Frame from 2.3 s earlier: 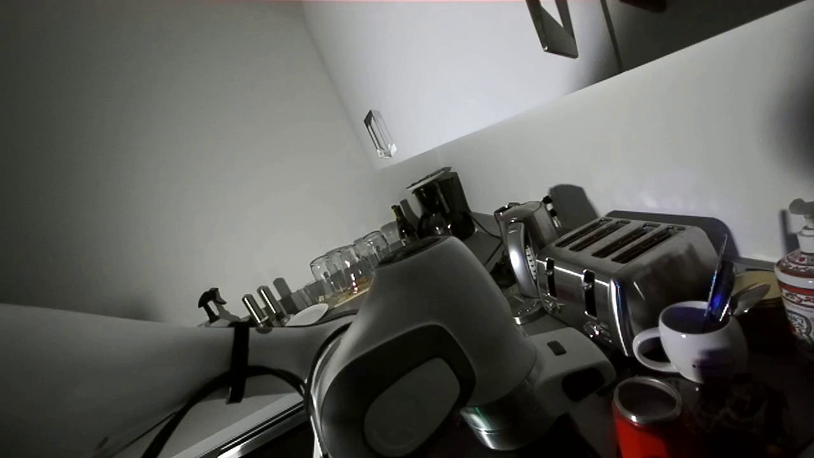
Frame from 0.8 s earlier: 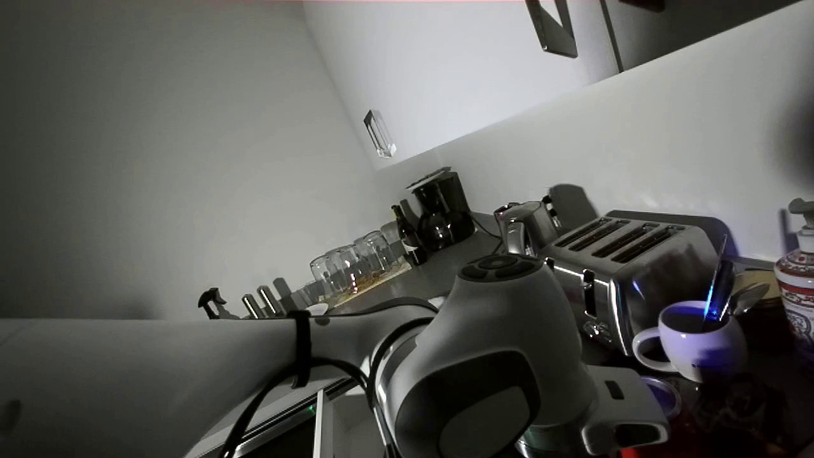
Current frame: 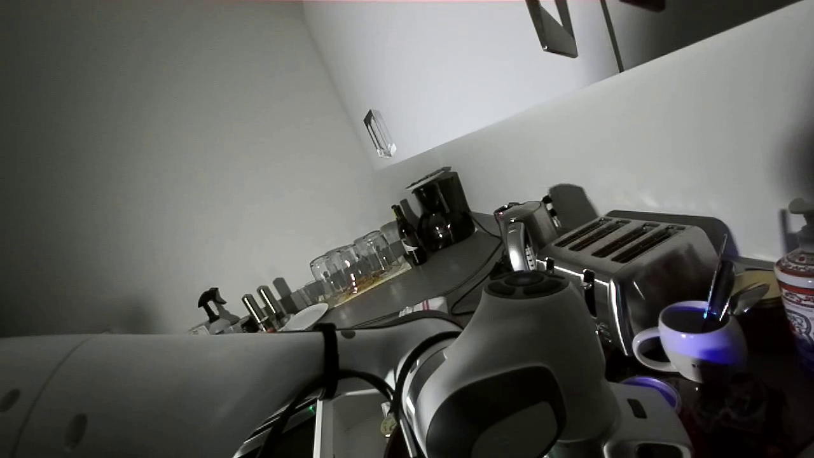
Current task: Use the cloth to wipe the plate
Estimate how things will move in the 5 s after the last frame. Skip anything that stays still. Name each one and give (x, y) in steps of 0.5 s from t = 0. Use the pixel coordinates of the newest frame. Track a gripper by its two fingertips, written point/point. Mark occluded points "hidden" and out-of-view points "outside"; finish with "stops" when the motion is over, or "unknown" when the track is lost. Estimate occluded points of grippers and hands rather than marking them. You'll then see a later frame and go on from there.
white cloth with red stripes: hidden hidden hidden hidden (656, 445) (637, 425) (580, 413) (487, 402) (418, 411) (410, 423) (427, 442)
gripper: outside outside outside outside outside (605, 440)/(592, 435) (530, 401)/(520, 400) (446, 394)/(438, 396) (394, 398)/(386, 399) (383, 411)/(376, 410) outside

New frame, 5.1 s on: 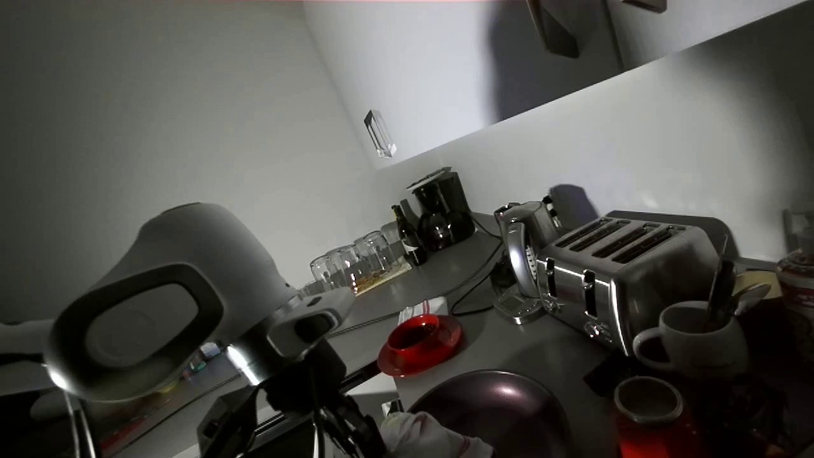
white cloth with red stripes: (430, 445) (453, 454) (472, 453) (467, 453) (467, 453) (461, 449) (440, 441) (430, 439) (434, 442) (448, 444) (473, 446)

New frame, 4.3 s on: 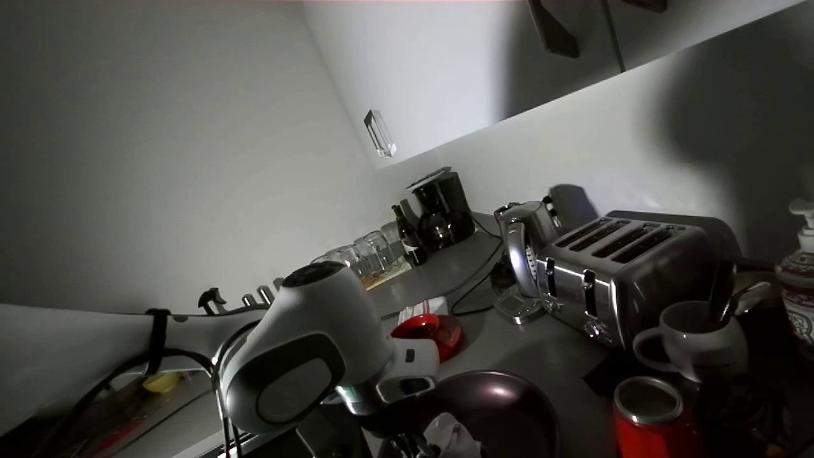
white cloth with red stripes: (440, 444) (465, 445) (489, 447) (510, 447) (473, 438) (449, 431) (492, 433) (516, 435) (507, 435) (505, 437) (501, 433)
gripper: outside outside outside outside outside (448, 453)/(443, 450) outside/(498, 454) outside outside outside outside

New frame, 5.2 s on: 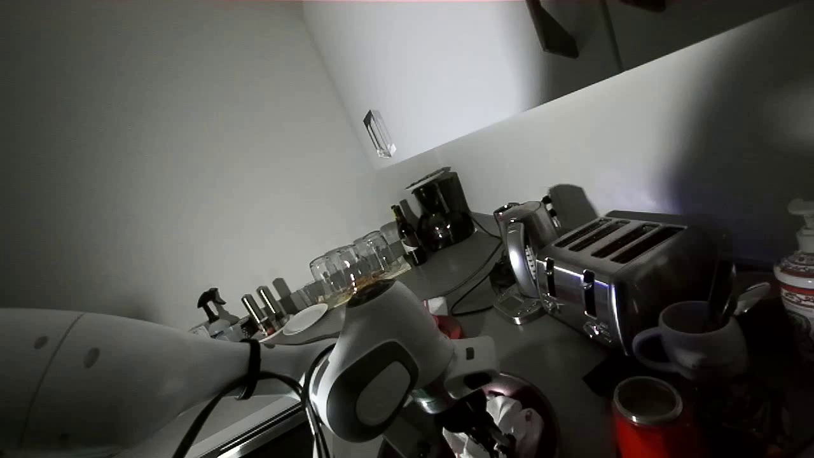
white cloth with red stripes: (497, 430) (486, 425) (477, 421) (475, 421) (473, 421) (470, 421) (466, 423) (466, 424) (481, 428) (500, 433) (491, 431)
gripper: outside (503, 436)/(497, 433) (493, 437)/(487, 434) (493, 437)/(488, 434) (494, 438)/(488, 435) (482, 438)/(477, 435) (479, 441)/(473, 439) (475, 446)/(470, 444) (493, 455)/(487, 453) outside outside

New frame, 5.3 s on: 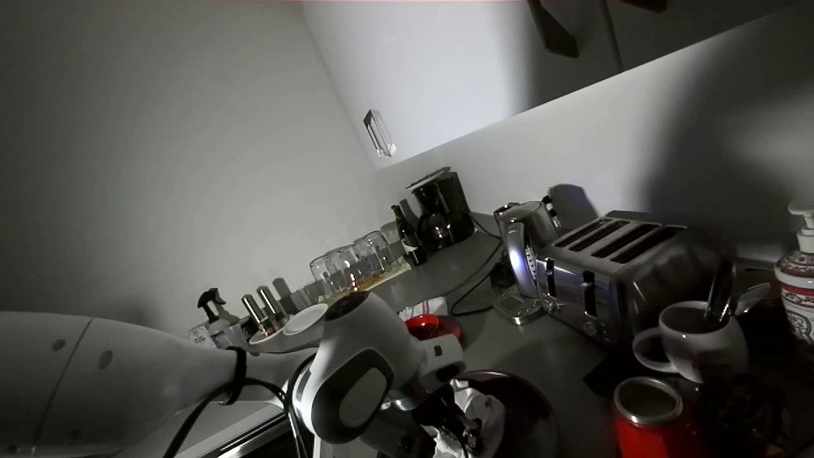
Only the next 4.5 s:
white cloth with red stripes: (469, 425) (451, 424) (459, 439) (479, 451) (460, 444) (438, 435) (433, 434) (449, 442) (468, 452) (486, 452)
gripper: (482, 451)/(476, 449) (461, 454)/(455, 452) outside outside outside outside outside outside outside outside

